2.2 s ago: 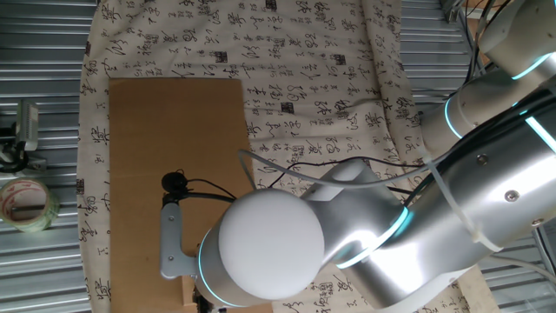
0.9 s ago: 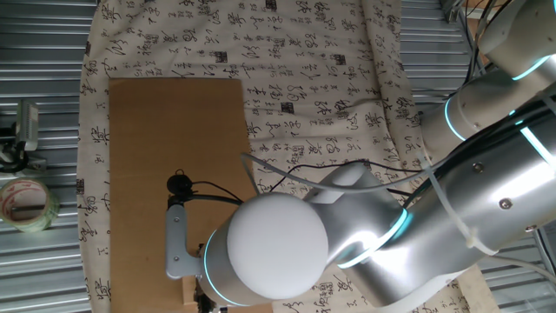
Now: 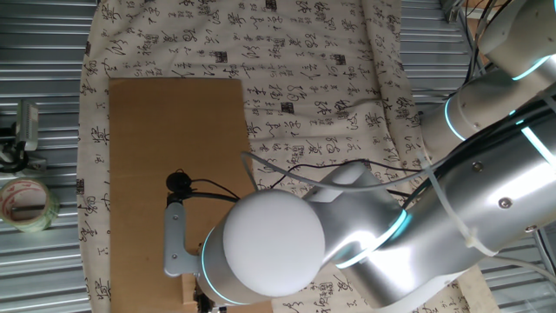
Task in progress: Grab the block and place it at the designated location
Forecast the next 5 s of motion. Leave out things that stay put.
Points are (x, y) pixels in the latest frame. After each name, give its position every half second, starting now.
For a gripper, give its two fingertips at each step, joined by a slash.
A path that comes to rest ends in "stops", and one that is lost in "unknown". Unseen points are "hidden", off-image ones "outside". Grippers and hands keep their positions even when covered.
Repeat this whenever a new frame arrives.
wooden block: (199, 285) (199, 285) (198, 285) (197, 285) (196, 286) (196, 286) (196, 283) (194, 276) (194, 269) (195, 259) (196, 248)
gripper: (203, 297)/(202, 266) (203, 297)/(202, 266) (202, 297)/(202, 266) (201, 298)/(201, 267) (201, 298)/(201, 267) (201, 299)/(201, 267) (200, 296)/(200, 265) (198, 290)/(198, 258) (199, 279)/(198, 249) (201, 270)/(198, 240) (202, 260)/(198, 231)

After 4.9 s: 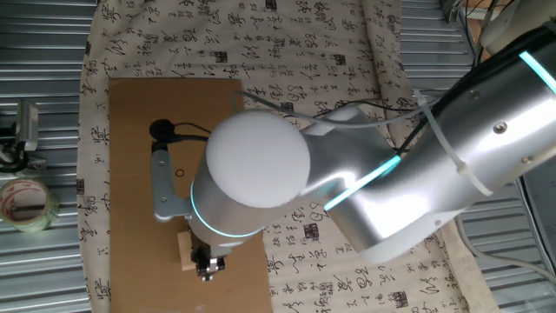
wooden block: (195, 250) (196, 242) (197, 234) (198, 227) (199, 219) (200, 211) (201, 207) stops
gripper: (202, 261)/(198, 232) (201, 251)/(197, 222) (203, 246)/(198, 218) (202, 239)/(200, 210) (203, 227)/(203, 199) (203, 222)/(203, 194) (203, 221)/(203, 193) stops

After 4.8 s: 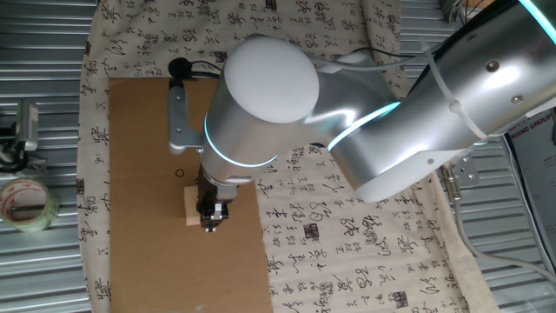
wooden block: (202, 205) (202, 205) (201, 205) (200, 205) (201, 204) (201, 204) (201, 204) (200, 204) (197, 200) (192, 194) (188, 188)
gripper: (205, 218)/(203, 190) (204, 218)/(203, 191) (204, 218)/(204, 190) (203, 217)/(204, 190) (203, 218)/(203, 190) (204, 218)/(205, 190) (203, 218)/(204, 190) (203, 218)/(204, 190) (199, 213)/(199, 186) (193, 206)/(193, 179) (188, 199)/(188, 172)

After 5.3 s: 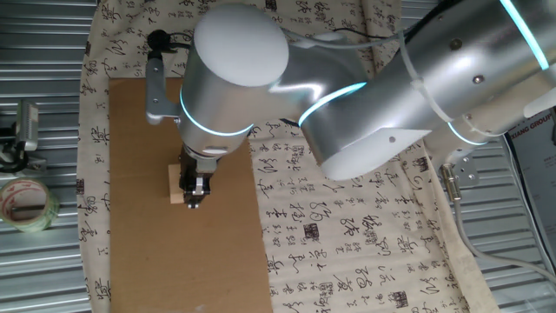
wooden block: (186, 183) (185, 178) (183, 172) (184, 167) stops
gripper: (189, 196)/(188, 169) (188, 190)/(187, 163) (186, 184)/(185, 158) (187, 178)/(186, 152) stops

